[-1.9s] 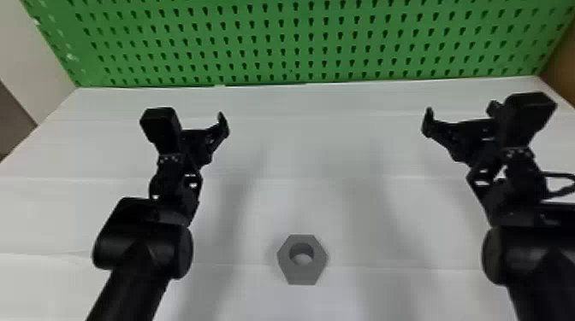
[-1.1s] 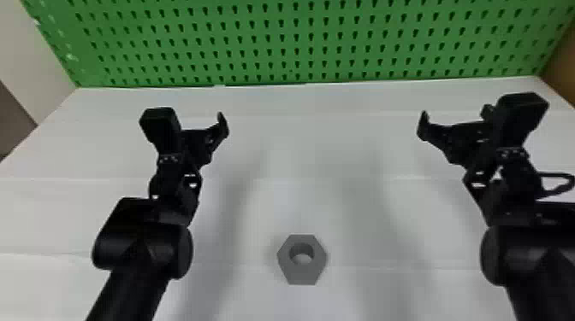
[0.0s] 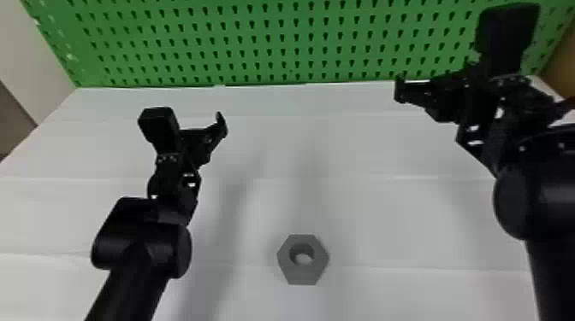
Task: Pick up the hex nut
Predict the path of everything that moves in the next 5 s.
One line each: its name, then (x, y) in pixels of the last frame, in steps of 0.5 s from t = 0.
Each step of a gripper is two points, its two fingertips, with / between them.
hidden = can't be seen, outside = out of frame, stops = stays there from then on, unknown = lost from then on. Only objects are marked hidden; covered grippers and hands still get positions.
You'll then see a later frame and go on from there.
robot's left gripper: (175, 118)/(222, 115) (175, 118)/(221, 115) (175, 117)/(221, 113) (174, 115)/(221, 112) (173, 115)/(220, 112) (172, 114)/(219, 111) (169, 109)/(217, 106) stops
robot's right gripper: (399, 81)/(462, 69) (371, 92)/(430, 77) (348, 107)/(404, 89) (333, 135)/(385, 117) (319, 167)/(366, 146) (309, 188)/(353, 166) (301, 203)/(343, 178) (301, 218)/(340, 191) (301, 233)/(338, 204) (297, 246)/(333, 216) (297, 253)/(333, 223)

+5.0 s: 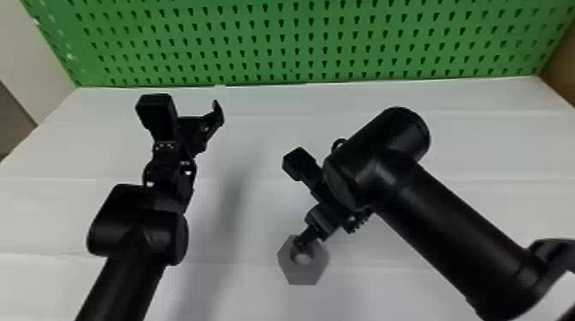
gray hex nut: (302, 259) (302, 257) (304, 246) (305, 242) (305, 208) (321, 169) (342, 131) (378, 101) (432, 91) (465, 106) (459, 119)
robot's right gripper: (297, 253)/(333, 223) (299, 255)/(330, 228) (306, 247)/(317, 238) (307, 243)/(314, 237) (308, 210)/(316, 204) (325, 171)/(334, 167) (348, 133)/(358, 130) (384, 96)/(395, 94) (441, 88)/(453, 88) (483, 104)/(497, 104) (476, 123)/(490, 123)

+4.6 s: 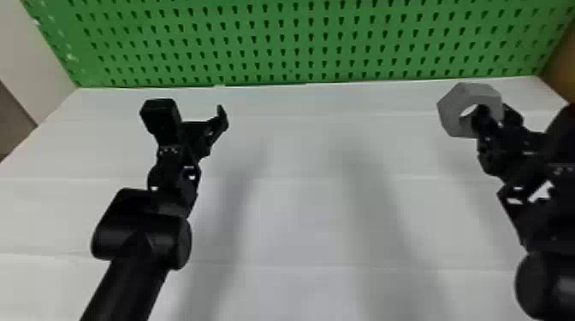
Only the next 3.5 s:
gray hex nut: (470, 110) (456, 121) (443, 131) (441, 133) (438, 133) stops
robot's right gripper: (484, 108)/(498, 108) (474, 124)/(488, 124) (457, 130)/(470, 130) (455, 131)/(468, 131) (452, 131)/(465, 131) stops

